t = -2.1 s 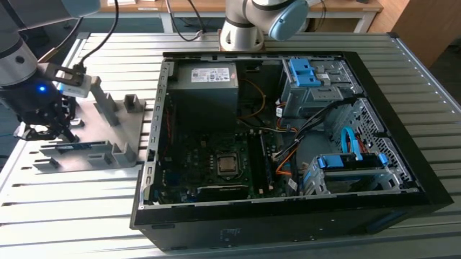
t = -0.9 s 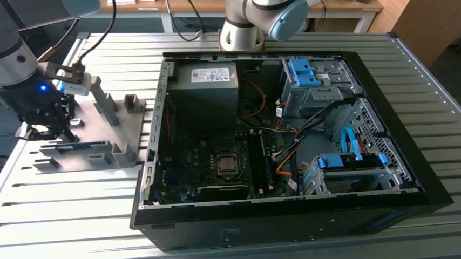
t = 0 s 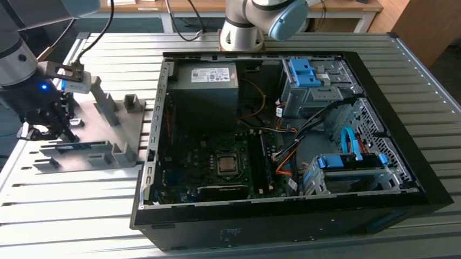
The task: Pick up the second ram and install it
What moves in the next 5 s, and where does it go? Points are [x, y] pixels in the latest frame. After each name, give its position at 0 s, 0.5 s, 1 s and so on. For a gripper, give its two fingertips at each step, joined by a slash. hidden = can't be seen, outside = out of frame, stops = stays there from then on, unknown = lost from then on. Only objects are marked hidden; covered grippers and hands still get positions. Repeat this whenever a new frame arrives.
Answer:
gripper: [71, 141]/[71, 141] [71, 141]/[71, 141] [72, 139]/[72, 139] [72, 139]/[72, 139] [72, 139]/[72, 139] [72, 139]/[72, 139] [73, 137]/[71, 141] [74, 133]/[70, 144] [76, 135]/[71, 147] [76, 137]/[72, 149] [77, 140]/[73, 152]

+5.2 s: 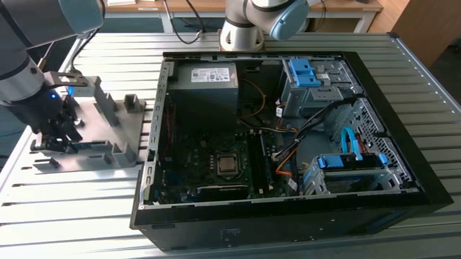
RAM stick: [74, 147] [74, 147] [74, 147] [74, 147] [74, 147] [74, 147] [74, 147] [74, 147] [74, 146] [72, 144] [69, 139]
gripper: [78, 141]/[74, 153] [78, 142]/[75, 154] [79, 142]/[75, 154] [79, 142]/[75, 154] [78, 144]/[76, 153] [77, 148]/[77, 149] [77, 148]/[77, 149] [77, 148]/[77, 149] [77, 148]/[77, 149] [75, 145]/[75, 146] [71, 139]/[70, 141]

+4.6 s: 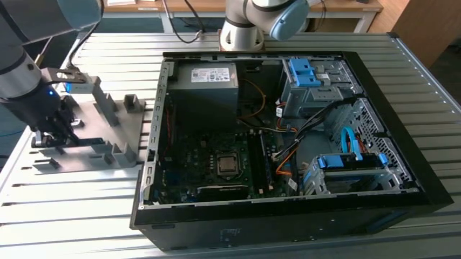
RAM stick: [71, 143] [68, 138] [66, 134] [63, 130] [62, 128] [61, 126] [60, 125] [59, 124] [58, 124] stops
gripper: [75, 144]/[74, 145] [70, 139]/[70, 140] [67, 135]/[67, 136] [65, 131]/[65, 133] [63, 129]/[63, 131] [62, 128]/[62, 129] [61, 127]/[61, 128] [61, 126]/[60, 127] [60, 125]/[59, 126] stops

